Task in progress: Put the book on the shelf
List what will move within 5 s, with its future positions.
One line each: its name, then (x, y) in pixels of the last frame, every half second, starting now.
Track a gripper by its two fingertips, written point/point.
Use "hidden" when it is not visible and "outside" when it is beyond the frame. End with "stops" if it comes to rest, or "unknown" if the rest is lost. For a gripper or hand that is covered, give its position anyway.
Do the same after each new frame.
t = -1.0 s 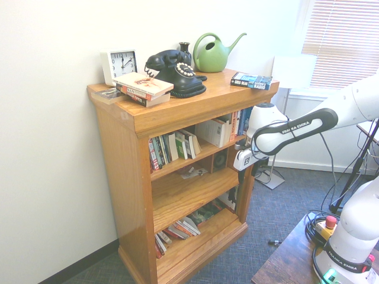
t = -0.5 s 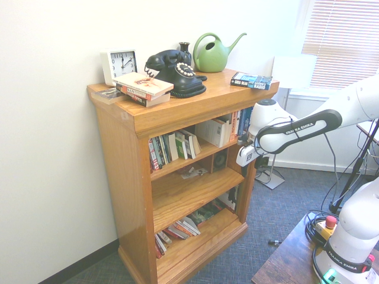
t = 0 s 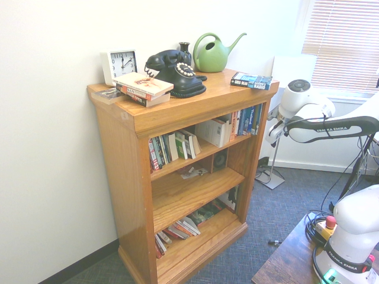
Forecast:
blue Greg Bear paperback book: (251, 81) (251, 81) (251, 81) (251, 81) (251, 81) (251, 81) (252, 81) (252, 81) (256, 72) (267, 97) (252, 120)
Franka robot gripper: (266, 143)/(278, 128) (274, 112)/(282, 93) (268, 106)/(276, 87) (263, 101)/(269, 81) (257, 95)/(263, 75) (256, 94)/(262, 74) (257, 90)/(261, 76) (258, 85)/(260, 79) (265, 77)/(267, 71) (274, 103)/(277, 98) (258, 125)/(262, 120)

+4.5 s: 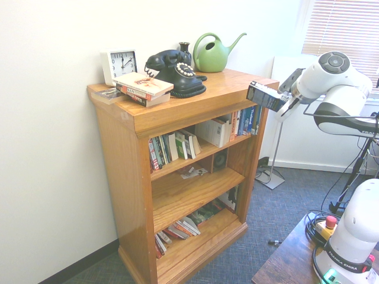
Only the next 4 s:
blue Greg Bear paperback book: (267, 97) (252, 120) (237, 142) (230, 146) (221, 144) (211, 138) (203, 137) (197, 134) (195, 133)
Franka robot gripper: (274, 103)/(277, 98) (258, 125)/(262, 120) (243, 147)/(248, 142) (235, 150)/(239, 146) (225, 148)/(230, 144) (214, 142)/(219, 137) (206, 140)/(210, 136) (199, 139)/(204, 133) (193, 140)/(205, 129)

